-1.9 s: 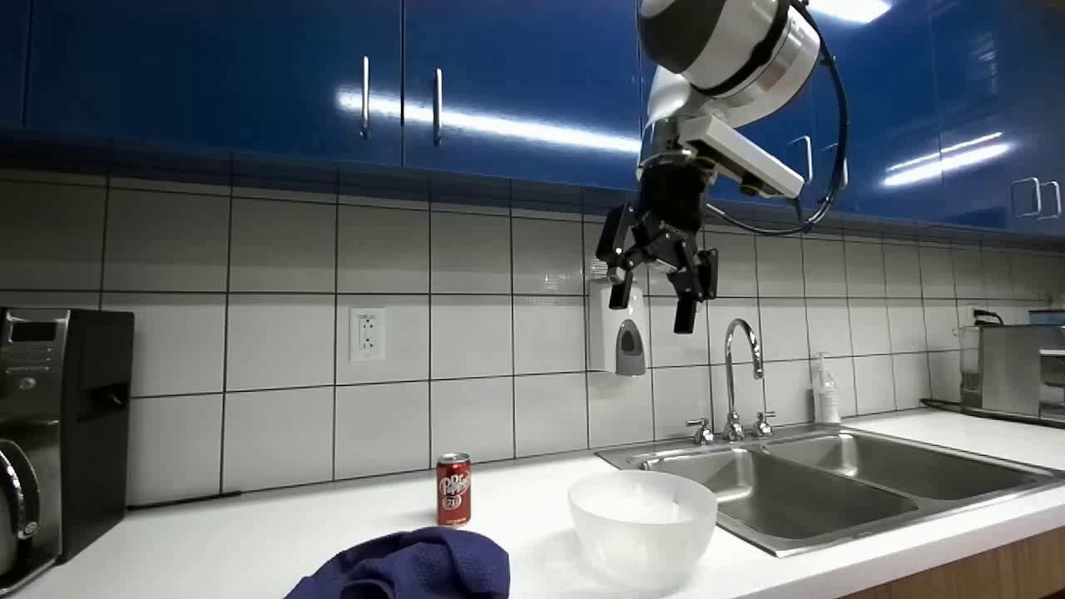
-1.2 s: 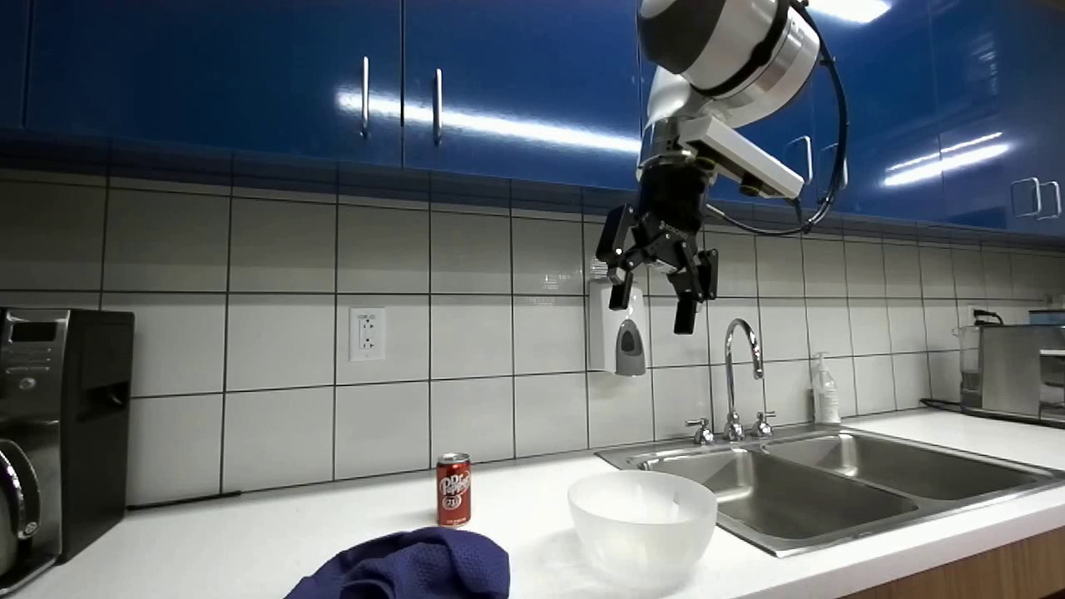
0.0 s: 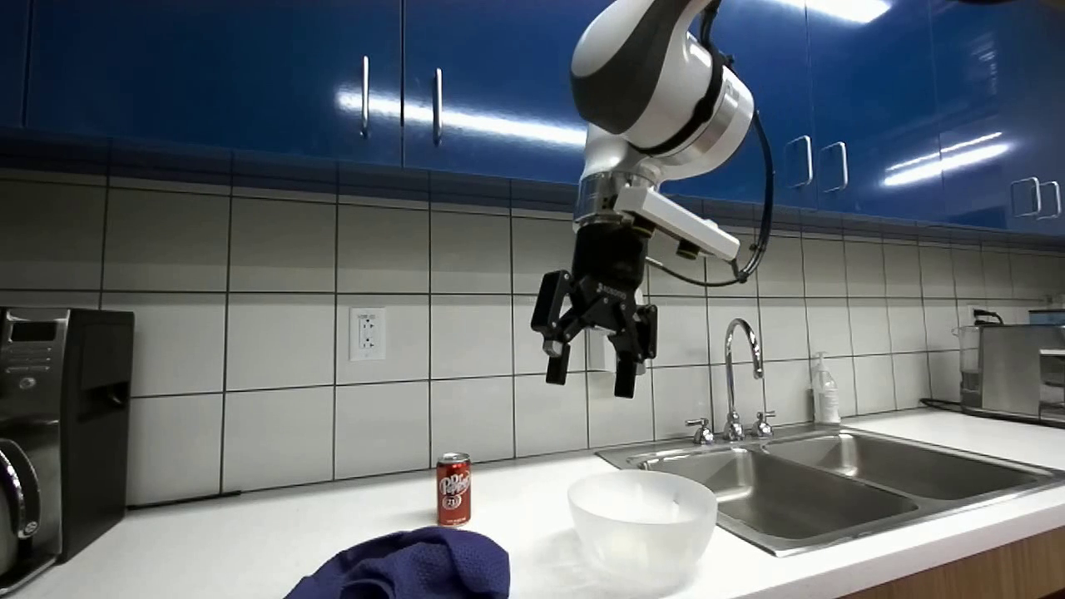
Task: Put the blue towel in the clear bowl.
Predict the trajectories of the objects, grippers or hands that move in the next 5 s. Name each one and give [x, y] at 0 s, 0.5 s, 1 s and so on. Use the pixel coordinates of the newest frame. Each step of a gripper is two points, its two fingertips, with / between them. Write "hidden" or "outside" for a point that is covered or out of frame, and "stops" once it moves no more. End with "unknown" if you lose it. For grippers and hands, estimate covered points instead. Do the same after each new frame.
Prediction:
gripper: [620, 396]/[561, 385] [586, 432]/[529, 433] [553, 451]/[501, 465] [516, 468]/[471, 486] [479, 496]/[442, 519] [453, 532]/[428, 566] [438, 548]/[420, 586] [424, 537]/[405, 573] [423, 547]/[404, 583] [427, 561]/[408, 597] [425, 573]/[415, 594]

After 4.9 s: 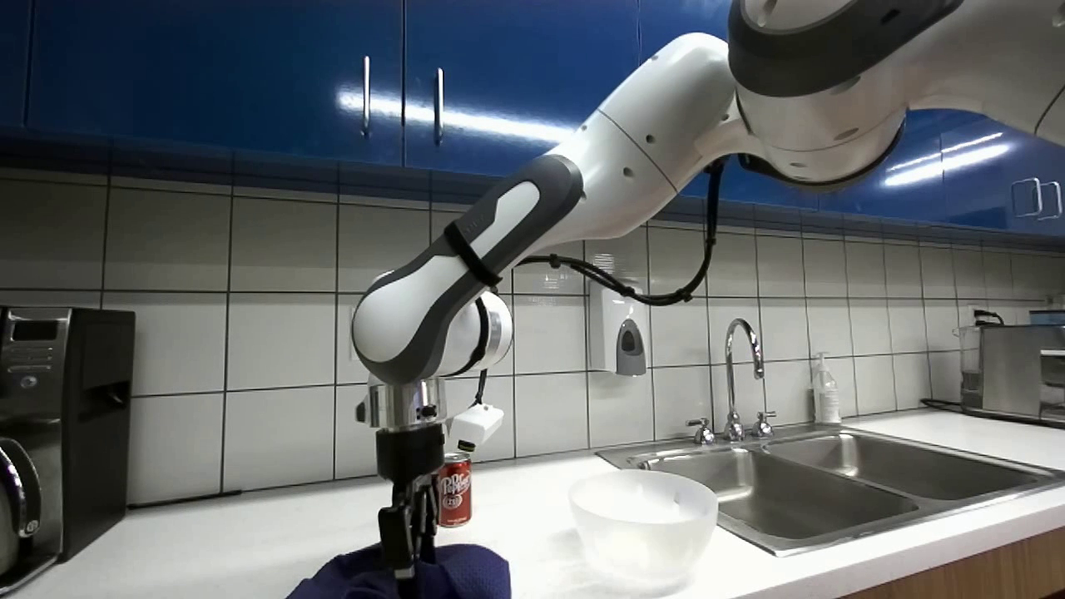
blue towel: [408, 581] [409, 579] [414, 573] [409, 541] [399, 499] [408, 473] [458, 444] [511, 415] [566, 399] [601, 394] [630, 406]
gripper: [426, 570]/[413, 597] [422, 580]/[420, 584] [436, 566]/[435, 567] [435, 497]/[434, 497] [425, 421]/[424, 421] [440, 399]/[439, 399] [477, 362]/[476, 363] [536, 346]/[535, 346] [584, 335]/[583, 335] [619, 336]/[618, 336] [652, 347]/[651, 347]

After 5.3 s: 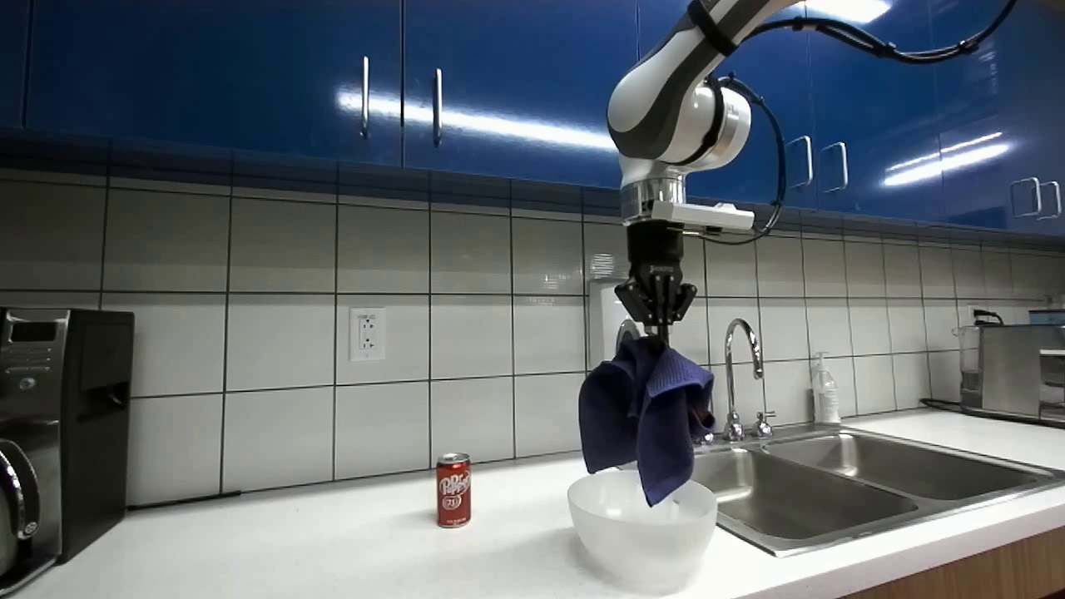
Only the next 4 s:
blue towel: [646, 413] [661, 450] [659, 466] [650, 470] [643, 480] [645, 498] [647, 518] stops
gripper: [661, 354]/[660, 354] [676, 384]/[675, 384] [679, 412]/[677, 412] [660, 415]/[658, 415] [639, 418]/[637, 418] [637, 445]/[635, 445] [646, 441]/[617, 446] [639, 409]/[586, 412] [642, 376]/[586, 374]

